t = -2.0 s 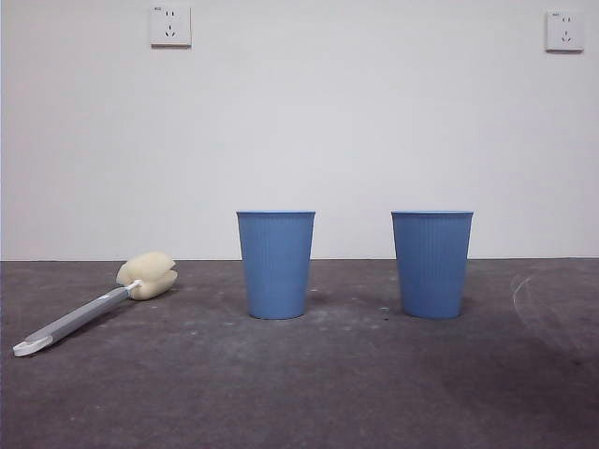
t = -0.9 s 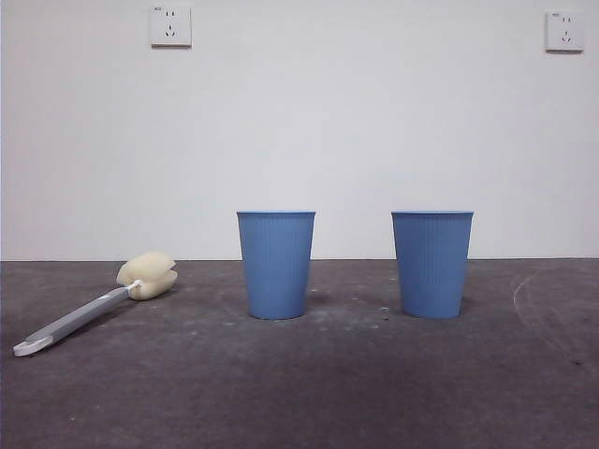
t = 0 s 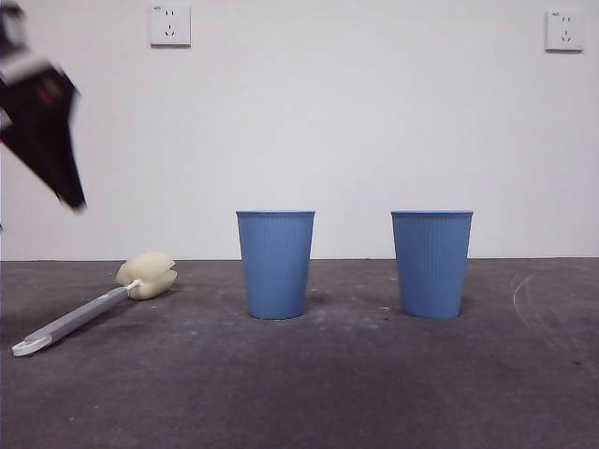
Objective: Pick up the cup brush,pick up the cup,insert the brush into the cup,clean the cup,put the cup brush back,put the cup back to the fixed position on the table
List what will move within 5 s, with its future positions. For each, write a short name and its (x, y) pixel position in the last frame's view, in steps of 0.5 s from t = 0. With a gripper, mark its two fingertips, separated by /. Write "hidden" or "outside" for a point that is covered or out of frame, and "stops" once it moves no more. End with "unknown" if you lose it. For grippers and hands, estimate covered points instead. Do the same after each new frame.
cup brush with sponge head and grey handle: (101, 303) (101, 303) (106, 302) (106, 302) (113, 290) (103, 156) (66, 53) (51, 14) stops
left gripper: (0, 228)/(80, 208) (26, 321)/(110, 324) (40, 332)/(65, 334) (29, 332)/(81, 332) (33, 323)/(59, 331) (14, 184)/(39, 189) outside outside outside outside outside
right gripper: outside outside outside outside outside outside (433, 210)/(511, 223) (417, 249)/(494, 257) (402, 276)/(477, 280) (391, 272)/(455, 274) (402, 274)/(447, 273)

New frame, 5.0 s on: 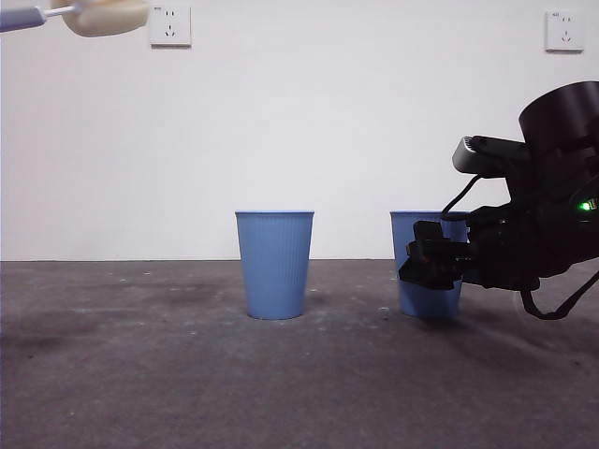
cup brush with sponge head and grey handle: (54, 13) (81, 74) (163, 123) (215, 200) (245, 254) (253, 279) (201, 256) (165, 237) (189, 246) (243, 278) (242, 279)
blue ribbed cup: (431, 263) (451, 230) (544, 192) (531, 234) (492, 270) (434, 283) (420, 279) (412, 276) (408, 275) (419, 274) (403, 273)
left gripper: outside outside outside outside (6, 261)/(11, 249) (36, 292)/(60, 281) outside outside outside (33, 313)/(55, 299) (12, 285)/(27, 273)
right gripper: (401, 275)/(446, 274) (428, 248)/(472, 245) (562, 218)/(587, 204) (565, 273)/(580, 251) (542, 323)/(549, 291) (486, 340)/(485, 304) (470, 340)/(469, 302) (457, 337)/(459, 300) (452, 335)/(455, 299) (462, 331)/(463, 296) (444, 330)/(447, 295)

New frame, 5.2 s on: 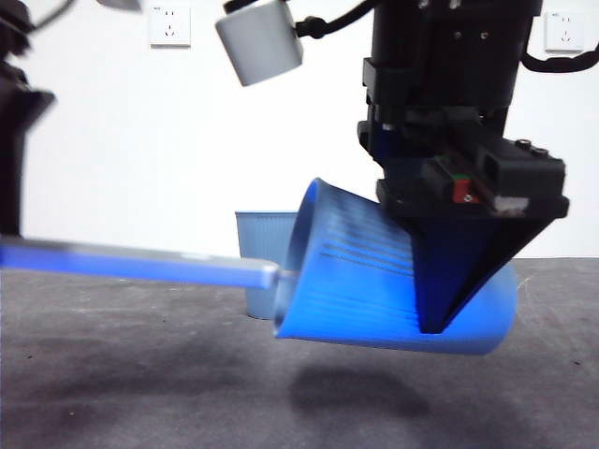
cup brush with sponge head and grey handle: (229, 271) (147, 222) (112, 179) (98, 119) (108, 152) (94, 259) (97, 301) stops
blue ribbed cup: (391, 272) (389, 269) (379, 223) (337, 28) hidden hidden hidden hidden (508, 115) (483, 173) (447, 253)
left gripper: (0, 268)/(9, 257) outside outside outside (23, 174)/(54, 180) (14, 292)/(47, 296) (23, 336)/(65, 336) (9, 282)/(82, 267) (0, 135)/(42, 109) (0, 61)/(14, 29) (0, 61)/(13, 29)
right gripper: (431, 331)/(435, 296) (427, 328)/(432, 293) (411, 279)/(424, 247) (331, 71)/(376, 51) outside outside outside outside (470, 141)/(532, 142) (448, 194)/(502, 194) (417, 268)/(462, 265)

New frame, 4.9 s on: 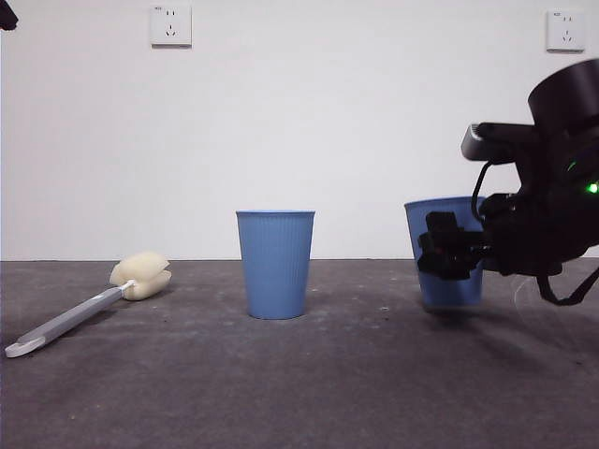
blue ribbed cup: (448, 251) (440, 263) stops
left gripper: (0, 59)/(12, 27) (0, 70)/(14, 39) (0, 80)/(18, 49) (0, 80)/(18, 49) (0, 85)/(24, 53) (2, 100)/(28, 69) (0, 108)/(18, 76) (0, 51)/(26, 19) outside outside outside
right gripper: (418, 266)/(463, 263) (410, 276)/(455, 274) (411, 279)/(457, 276) (422, 315)/(484, 308) (487, 184)/(550, 215) outside outside outside outside outside outside

